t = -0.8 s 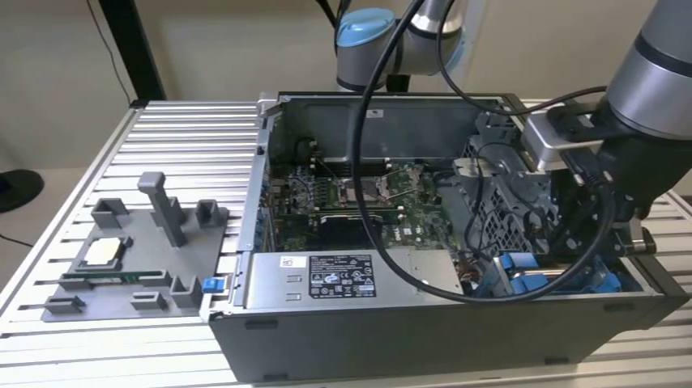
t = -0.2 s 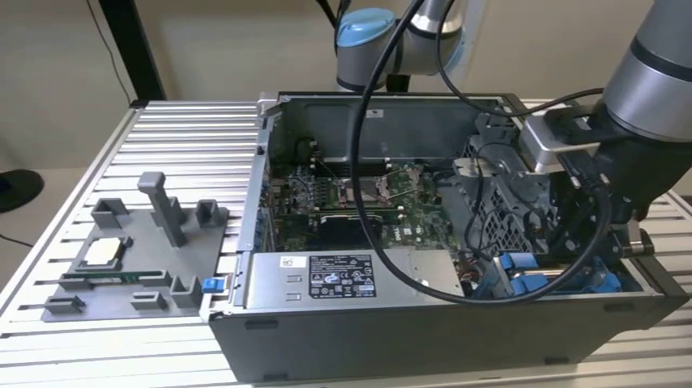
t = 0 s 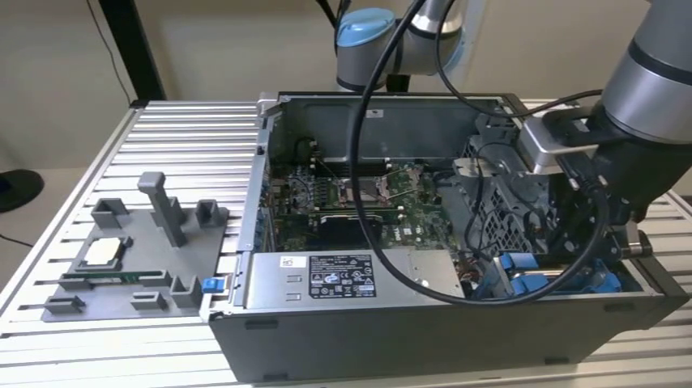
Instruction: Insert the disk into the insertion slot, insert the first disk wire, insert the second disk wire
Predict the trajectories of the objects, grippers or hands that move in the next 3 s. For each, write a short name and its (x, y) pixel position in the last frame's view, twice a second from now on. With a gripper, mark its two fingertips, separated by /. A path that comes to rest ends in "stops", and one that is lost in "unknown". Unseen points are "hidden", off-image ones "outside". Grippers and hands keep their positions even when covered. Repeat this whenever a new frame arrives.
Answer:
gripper: (558, 248)/(558, 248) (556, 250)/(556, 250) (556, 250)/(556, 250) (547, 207)/(586, 273) (555, 195)/(597, 261) (562, 184)/(606, 251) (563, 183)/(607, 250)

